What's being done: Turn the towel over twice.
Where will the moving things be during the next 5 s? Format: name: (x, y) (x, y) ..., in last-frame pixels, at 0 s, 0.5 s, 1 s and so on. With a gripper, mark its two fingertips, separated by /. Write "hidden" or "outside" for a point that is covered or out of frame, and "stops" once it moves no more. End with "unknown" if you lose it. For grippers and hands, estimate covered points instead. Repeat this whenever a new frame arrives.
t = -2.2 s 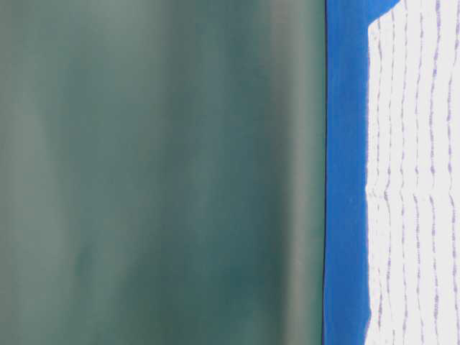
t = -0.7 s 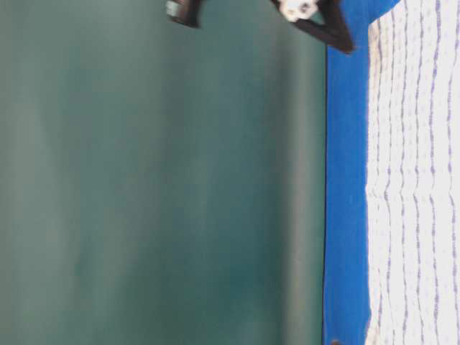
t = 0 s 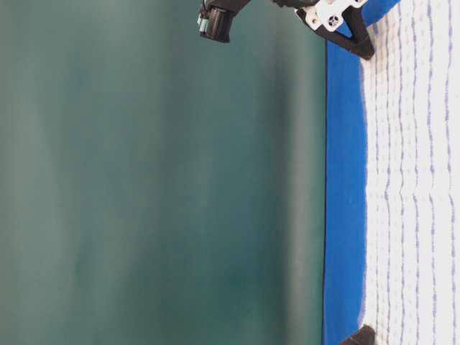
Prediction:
white towel with blue stripes: (419, 180) (418, 180) (363, 185) (290, 191) (241, 194) (252, 189) (308, 181) (370, 176) (408, 177) (414, 179) (418, 180)
left gripper: (373, 331)/(367, 326) (372, 339)/(367, 333) (260, 316)/(256, 313) (171, 310)/(167, 307) (126, 320)/(121, 317) (157, 329)/(152, 326) outside outside outside outside outside
right gripper: (369, 58)/(372, 54) (367, 55)/(371, 51) (282, 58)/(285, 55) (195, 69)/(198, 65) (142, 66)/(145, 62) (146, 56)/(150, 51) outside outside outside outside outside

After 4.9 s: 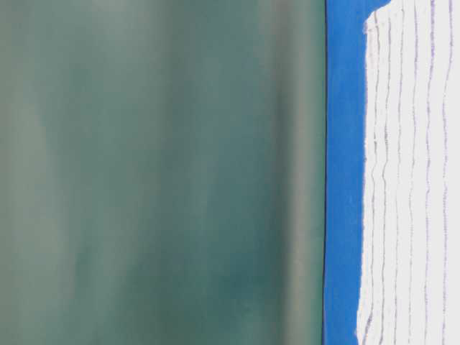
white towel with blue stripes: (418, 180) (418, 180) (418, 180) (418, 180) (418, 180) (418, 180) (418, 180) (372, 183) (325, 185) (278, 188) (252, 194)
left gripper: outside outside outside outside (305, 328)/(280, 328) (373, 308)/(364, 304) (369, 309)/(364, 305) (304, 304)/(299, 300) (238, 300)/(233, 296) (172, 295)/(167, 291) (141, 301)/(135, 298)
right gripper: outside outside outside outside (310, 34)/(317, 28) (372, 35)/(377, 29) (369, 44)/(373, 39) (308, 51)/(312, 47) (247, 58)/(251, 54) (185, 65)/(190, 61) (155, 61)/(159, 57)

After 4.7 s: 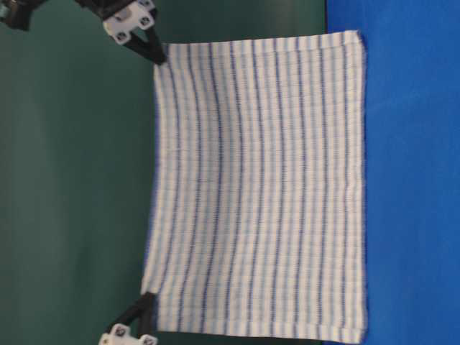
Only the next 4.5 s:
white towel with blue stripes: (259, 188) (247, 197) (294, 182) (356, 176) (400, 177) (413, 179) (417, 180) stops
left gripper: (155, 296)/(149, 293) (132, 305)/(126, 301) outside outside outside outside outside outside outside outside
right gripper: (160, 64)/(165, 60) (151, 59)/(155, 55) (199, 19)/(203, 16) outside outside outside outside outside outside outside

